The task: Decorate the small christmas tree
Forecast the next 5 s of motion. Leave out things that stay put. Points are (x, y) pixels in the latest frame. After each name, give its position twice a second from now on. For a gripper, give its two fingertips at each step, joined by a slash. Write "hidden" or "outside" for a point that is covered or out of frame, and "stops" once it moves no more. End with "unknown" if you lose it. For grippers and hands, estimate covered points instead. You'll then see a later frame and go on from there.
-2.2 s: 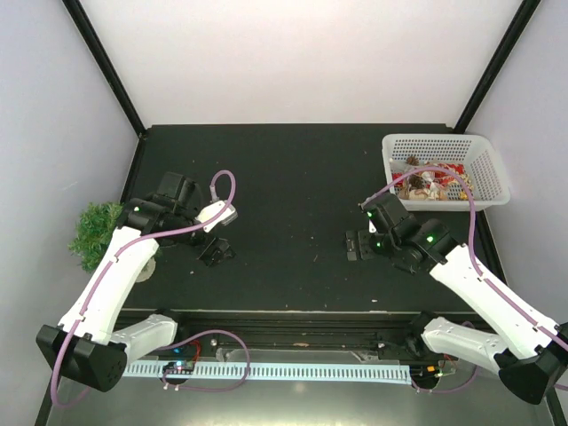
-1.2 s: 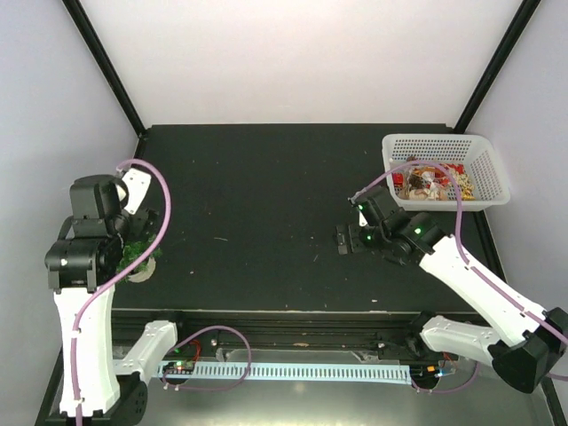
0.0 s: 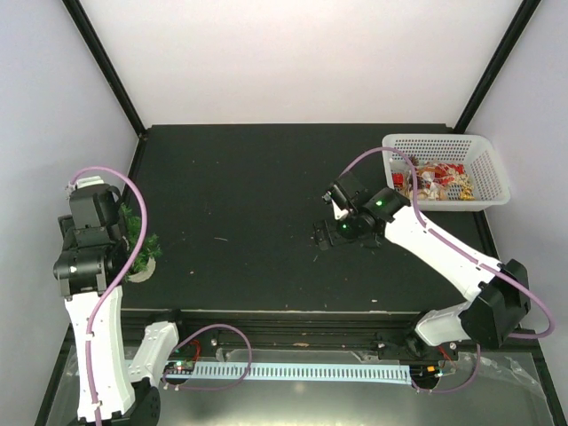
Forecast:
small potted christmas tree: (114, 241) (114, 241) (114, 241) (115, 241) (118, 240) (130, 232) (178, 190) (226, 148) (246, 145) (265, 143) (275, 147)
robot's left gripper: (70, 222)/(102, 214) (75, 221)/(102, 214) (80, 220)/(104, 213) (85, 212)/(100, 208) (94, 209)/(96, 208) (102, 204)/(102, 204) (144, 160)/(144, 160) (220, 107)/(220, 108) (266, 104)/(267, 104) (274, 104)/(274, 105) (275, 113)/(276, 113)
robot's right gripper: (316, 240)/(348, 232) (312, 242)/(344, 234) (311, 245)/(342, 236) (309, 247)/(341, 237) (310, 249)/(341, 239) (312, 253)/(343, 243) (317, 259)/(349, 250) (328, 264)/(362, 260) (335, 265)/(369, 265) (339, 268)/(373, 269) (341, 270)/(375, 271)

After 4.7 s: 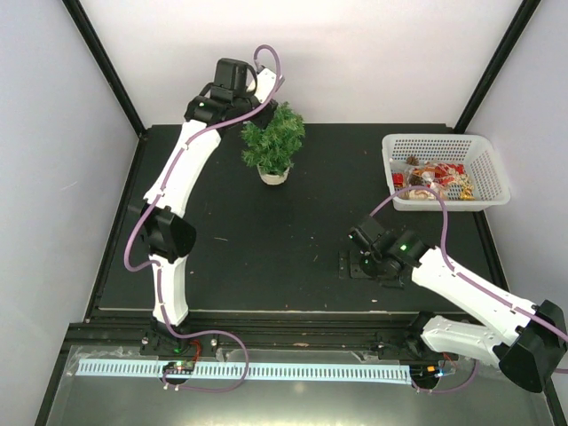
small potted christmas tree: (273, 143) (277, 150) (279, 147) (279, 148) (278, 151) (277, 157) (278, 177) (279, 213) (274, 222) (269, 216) (266, 215)
robot's left gripper: (276, 105)/(276, 105) (274, 115)/(275, 116) (266, 111)/(277, 119) (264, 101)/(280, 112) (274, 111)/(277, 112) (278, 120)/(278, 120) (272, 136)/(272, 136) (274, 179)/(274, 179) (268, 193)/(268, 193) (259, 184)/(269, 195) (241, 156)/(270, 183)
robot's right gripper: (339, 268)/(373, 269) (340, 270)/(374, 271) (339, 267)/(373, 267) (340, 266)/(374, 267) (339, 268)/(373, 269) (338, 268)/(372, 268) (337, 268)/(370, 268) (339, 269)/(373, 270) (340, 272)/(374, 272) (339, 270)/(372, 271) (343, 250)/(378, 251)

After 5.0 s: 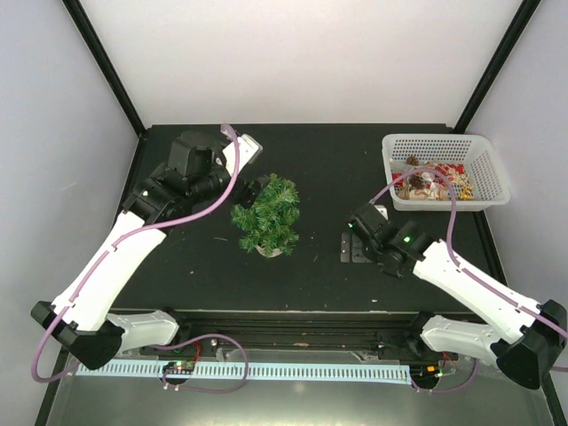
white plastic basket of ornaments: (445, 172) (445, 172) (445, 172) (446, 177) (448, 186) (445, 197) (414, 216) (395, 226) stops
string of white ball lights: (406, 171) hidden hidden hidden hidden hidden hidden hidden (355, 219) stops
robot's left gripper: (239, 154)/(268, 180) (183, 117)/(210, 130) (195, 154)/(224, 176) (194, 180)/(222, 204) (196, 190)/(223, 212) (198, 193)/(225, 213) (198, 194)/(225, 214) (196, 192)/(223, 213) (188, 184)/(217, 207) (191, 186)/(218, 209) (190, 174)/(219, 193)
robot's right gripper: (345, 246)/(381, 247) (395, 198)/(433, 210) (390, 168)/(423, 182) (384, 181)/(415, 192) (378, 197)/(404, 206) (372, 213)/(393, 222) (341, 227)/(360, 239) (317, 228)/(339, 244) (365, 222)/(394, 237) (366, 238)/(398, 247) (358, 243)/(388, 251)

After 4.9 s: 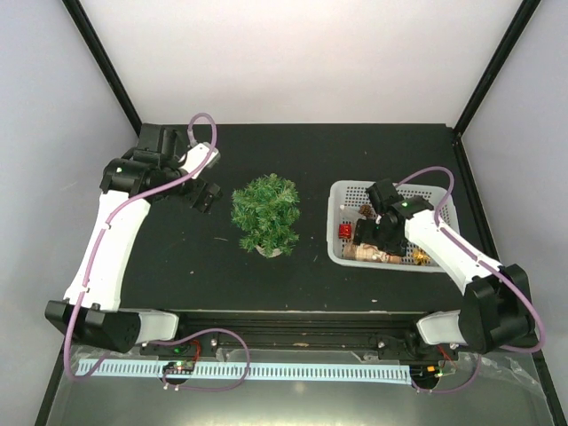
robot's left gripper: (192, 175)/(220, 196) (191, 173)/(220, 189) (193, 174)/(223, 188) (192, 171)/(222, 185) (192, 171)/(223, 185) (192, 172)/(223, 185) (193, 172)/(223, 185) (194, 172)/(224, 185) (196, 165)/(225, 181) (205, 131)/(230, 159) (241, 141)/(258, 174)
robot's right gripper: (357, 241)/(388, 249) (361, 256)/(391, 264) (364, 229)/(384, 236) (360, 220)/(375, 229) (380, 220)/(392, 230) (381, 221)/(390, 228) (385, 220)/(385, 220) (389, 205)/(391, 206) (395, 190)/(396, 191) (396, 155)/(398, 157) (391, 154)/(395, 156)

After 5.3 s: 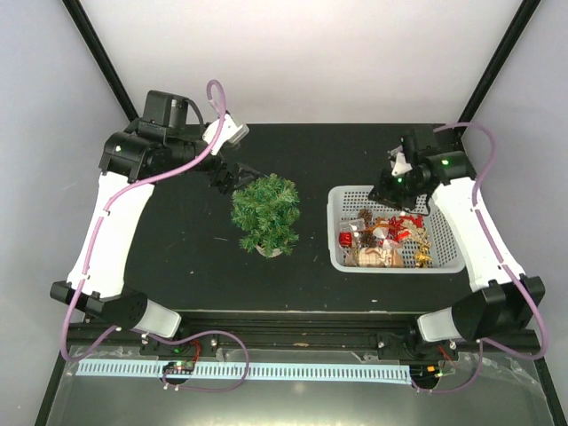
string of white ball lights: (356, 231) (356, 231) (356, 231) (356, 231) (356, 231) (354, 229) (357, 214) (364, 194) (353, 189) (340, 190) (333, 190)
robot's left gripper: (239, 147)/(258, 176) (237, 161)/(257, 187) (235, 163)/(255, 189) (235, 163)/(255, 188) (235, 163)/(255, 188) (235, 162)/(255, 187) (237, 155)/(257, 183) (264, 148)/(277, 182) (289, 133)/(298, 168) (320, 133)/(321, 161) (338, 143)/(336, 173)
robot's right gripper: (370, 197)/(377, 200) (343, 221)/(352, 225) (335, 226)/(344, 232) (336, 225)/(344, 231) (340, 228)/(342, 229) (344, 225)/(344, 225) (355, 184)/(355, 184) (376, 129)/(376, 129) (363, 127)/(363, 127) (355, 127)/(355, 127) (338, 130)/(338, 130)

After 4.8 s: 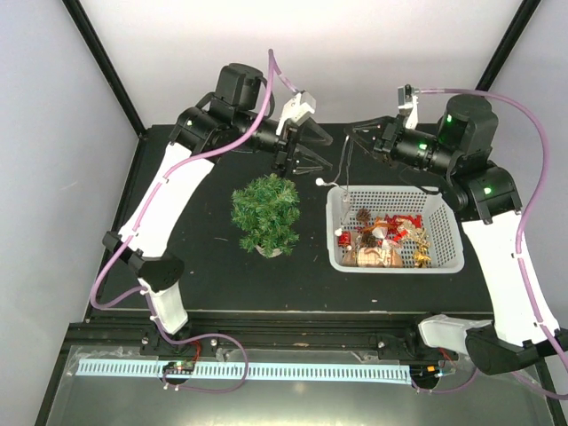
string of white ball lights: (339, 192) (326, 189) (331, 193) (317, 195) (313, 211) (310, 210) (311, 209) (311, 211) (310, 213) stops
robot's left gripper: (331, 142)/(330, 168) (343, 151)/(342, 169) (344, 161)/(344, 161) (332, 163)/(332, 163) (315, 163)/(315, 163) (314, 168)/(314, 168) (315, 169)/(315, 169) (317, 168)/(317, 168) (317, 169)/(317, 169) (310, 180)/(310, 180) (309, 180)/(309, 180)
robot's right gripper: (347, 128)/(347, 128) (335, 130)/(335, 130) (334, 132)/(334, 132) (330, 130)/(334, 136) (345, 158)/(353, 163) (342, 195)/(353, 198) (315, 207)/(327, 207) (309, 212)/(321, 210) (301, 214)/(312, 212) (301, 203)/(307, 202) (292, 207)/(302, 206)

